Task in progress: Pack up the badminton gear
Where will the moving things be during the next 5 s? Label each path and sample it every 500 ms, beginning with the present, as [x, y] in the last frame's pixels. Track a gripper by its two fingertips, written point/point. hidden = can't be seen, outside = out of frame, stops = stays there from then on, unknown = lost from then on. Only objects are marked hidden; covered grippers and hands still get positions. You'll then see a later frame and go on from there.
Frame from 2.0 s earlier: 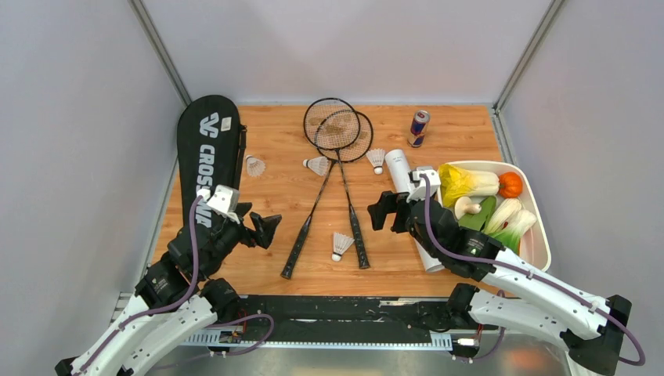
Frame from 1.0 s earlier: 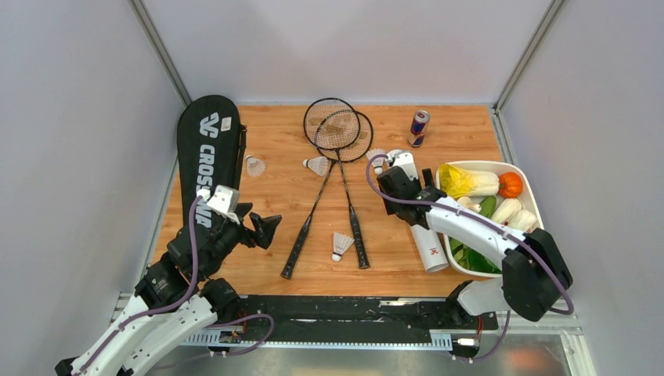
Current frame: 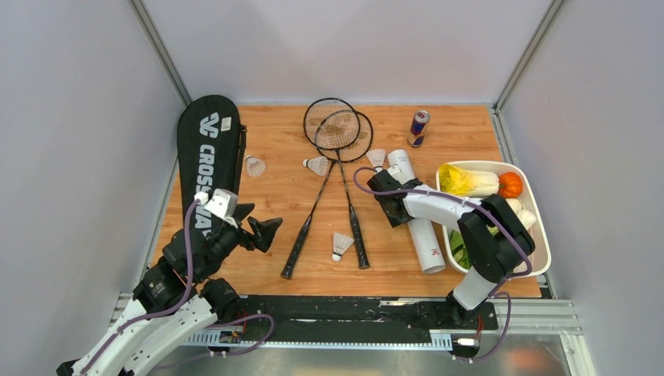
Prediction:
white shuttlecock tube: [415, 211] [416, 209] [398, 212] [370, 224] [345, 235] [343, 240] [343, 242] [336, 223] [319, 200] stops
clear round tube lid: [434, 269] [434, 269] [424, 274] [409, 285] [396, 295] [399, 296] [404, 288] [401, 230] [369, 178] [357, 175] [358, 180]
robot's left gripper: [257, 204]/[282, 217] [261, 204]/[285, 219] [289, 192]/[305, 218] [325, 204]/[327, 233] [333, 209]/[328, 235] [335, 214]/[327, 238] [332, 218]/[327, 237] [314, 209]/[321, 231] [288, 201]/[305, 219] stops
robot's right gripper: [405, 219]/[427, 209] [410, 218]/[429, 211] [390, 209]/[410, 203] [351, 235]/[364, 227] [339, 245]/[350, 236] [337, 250]/[347, 241] [337, 245]/[351, 232] [376, 187]/[395, 169] [389, 179]/[401, 171] [370, 177]/[381, 174] [370, 176]/[380, 173]

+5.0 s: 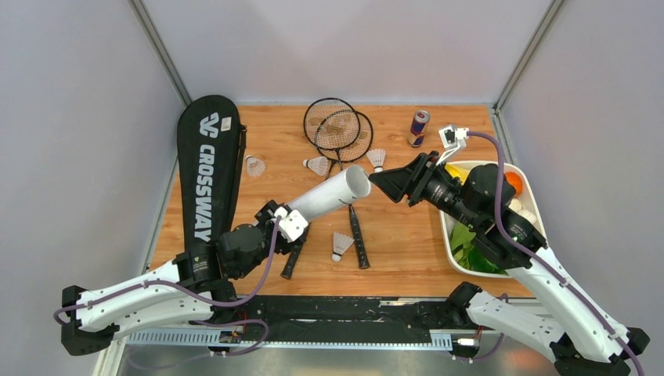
white shuttlecock tube: [316, 203] [316, 205] [318, 201] [313, 199] [301, 193] [297, 192] [297, 192] [298, 195] [302, 196] [305, 197] [309, 201]
clear round tube lid: [358, 181] [359, 185] [367, 176] [382, 163] [392, 177] [397, 221] [395, 232] stops
white shuttlecock: [341, 245] [341, 245] [341, 245] [341, 245] [341, 245] [341, 245] [341, 245] [341, 245] [345, 232] [352, 208] [376, 176]
robot's left gripper: [287, 205]/[302, 224] [285, 209]/[300, 227] [288, 205]/[304, 223] [281, 206]/[297, 223] [272, 202]/[290, 218] [271, 200]/[289, 216] [271, 201]/[289, 217] [274, 202]/[291, 219] [274, 203]/[292, 220] [276, 204]/[293, 221] [281, 206]/[297, 224]
robot's right gripper: [370, 176]/[379, 174] [363, 178]/[363, 178] [373, 169]/[373, 169] [399, 147]/[399, 147] [405, 172]/[405, 172] [408, 220]/[408, 220] [383, 215]/[393, 214] [345, 223]/[354, 216] [340, 242]/[343, 239] [343, 224]/[343, 224] [379, 175]/[379, 175]

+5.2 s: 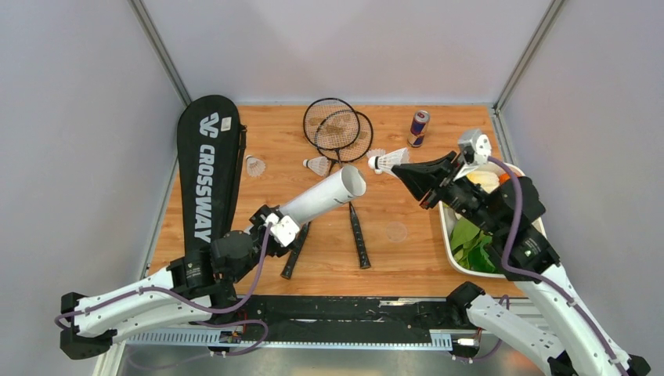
white shuttlecock: [390, 162] [380, 168] [367, 183] hidden hidden hidden hidden hidden hidden hidden hidden
white shuttlecock: [377, 160] [377, 160] [377, 160] [377, 160] [377, 160] [377, 160] [377, 160] [377, 160] [377, 161] [382, 166] [386, 171]
robot's right gripper: [391, 167]/[391, 167] [384, 173]/[384, 173] [369, 186]/[369, 186] [352, 198]/[352, 198] [347, 203]/[347, 203] [344, 203]/[346, 199] [358, 188]/[363, 181] [356, 155]/[369, 144] [366, 135]/[381, 127] [368, 148]/[380, 142] [376, 167]/[378, 166]

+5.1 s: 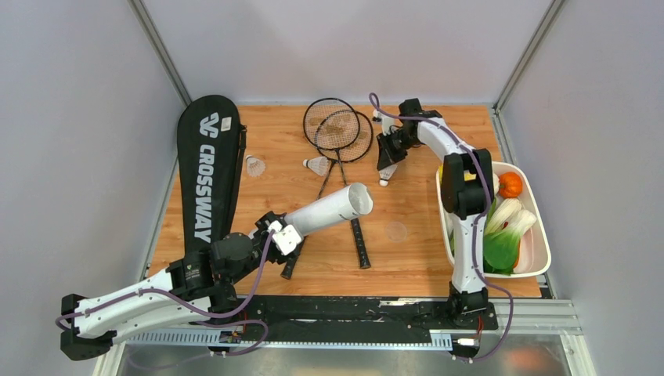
white shuttlecock tube: [316, 215] [317, 213] [318, 213] [319, 213] [320, 211] [320, 210] [320, 210] [320, 211] [319, 211] [311, 203] [295, 194]
white shuttlecock: [387, 172] [390, 163] [395, 166] [386, 179] [363, 192] [362, 190] [362, 190] [360, 192] hidden [349, 182] [325, 169]
robot's left gripper: [289, 216]/[302, 235] [287, 214]/[301, 233] [289, 216]/[302, 235] [290, 216]/[303, 235] [289, 216]/[302, 234] [289, 215]/[302, 234] [289, 215]/[302, 234] [289, 215]/[302, 234] [288, 217]/[301, 235] [279, 209]/[295, 226] [251, 196]/[272, 208]
robot's right gripper: [380, 168]/[380, 168] [384, 144]/[384, 144] [398, 160]/[398, 160] [384, 176]/[384, 176] [352, 193]/[353, 191] [355, 188]/[359, 180] [354, 188]/[362, 175] [357, 183]/[359, 180] [349, 190]/[353, 185] [366, 169]/[377, 159] [335, 166]/[349, 164]

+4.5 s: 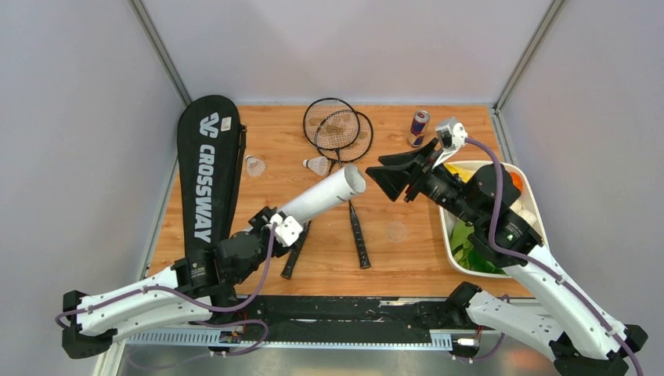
white shuttlecock tube: [311, 203] [295, 194] [278, 185] [269, 179] [282, 183] [295, 188] [303, 198] [305, 206] [302, 206] [298, 200] [262, 182]
white shuttlecock: [349, 182] [325, 169] [301, 155] [285, 146] hidden hidden hidden hidden hidden hidden hidden
white shuttlecock: [316, 165] [316, 165] [316, 165] [322, 161] [350, 137] [372, 132] [362, 165] [347, 184] hidden [337, 181] [286, 151]
robot's left gripper: [279, 209]/[294, 226] [251, 196]/[272, 208] [245, 194]/[266, 205] [245, 193]/[267, 205] [248, 194]/[270, 205] [267, 199]/[285, 213] [274, 204]/[291, 220] [277, 208]/[292, 226] [276, 210]/[290, 227] [268, 204]/[285, 220] [235, 194]/[258, 203]
robot's right gripper: [366, 168]/[377, 158] [335, 167]/[349, 164] [314, 160]/[327, 160] [319, 161]/[319, 161] [342, 130]/[342, 130] [382, 136]/[382, 136] [363, 176]/[363, 176] [346, 194]/[346, 194] [341, 195]/[341, 194] [353, 194]/[361, 172] [348, 169]/[367, 155]

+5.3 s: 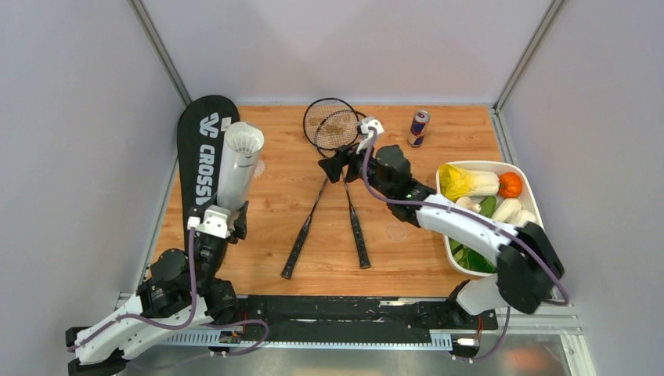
white shuttlecock tube: [234, 175] [225, 172] [225, 172] [227, 171] [231, 169] [247, 170] [280, 181] [304, 196] [311, 204] [314, 209] [316, 210]
white shuttlecock: [243, 139] [229, 137] [228, 137] [229, 136] [235, 135] [239, 134] hidden hidden hidden hidden hidden
white shuttlecock: [254, 165] [254, 165] [254, 165] [254, 164] [262, 164] [298, 153] [350, 144] [377, 167] [378, 187] [372, 194] [362, 198]
robot's left gripper: [223, 192]/[247, 199] [216, 191]/[241, 197] [217, 190]/[241, 197] [216, 189]/[241, 195] [219, 188]/[244, 194] [229, 187]/[253, 194] [256, 193]/[275, 207] [274, 204]/[288, 221] [278, 207]/[291, 225] [282, 210]/[293, 229] [283, 211]/[293, 231]
robot's right gripper: [320, 161]/[337, 154] [277, 153]/[290, 155] [261, 164]/[272, 164] [259, 162]/[267, 162] [266, 161]/[266, 161] [303, 148]/[303, 148] [379, 130]/[379, 130] [392, 162]/[392, 162] [390, 182]/[390, 182] [383, 189]/[383, 189] [369, 194]/[369, 194]

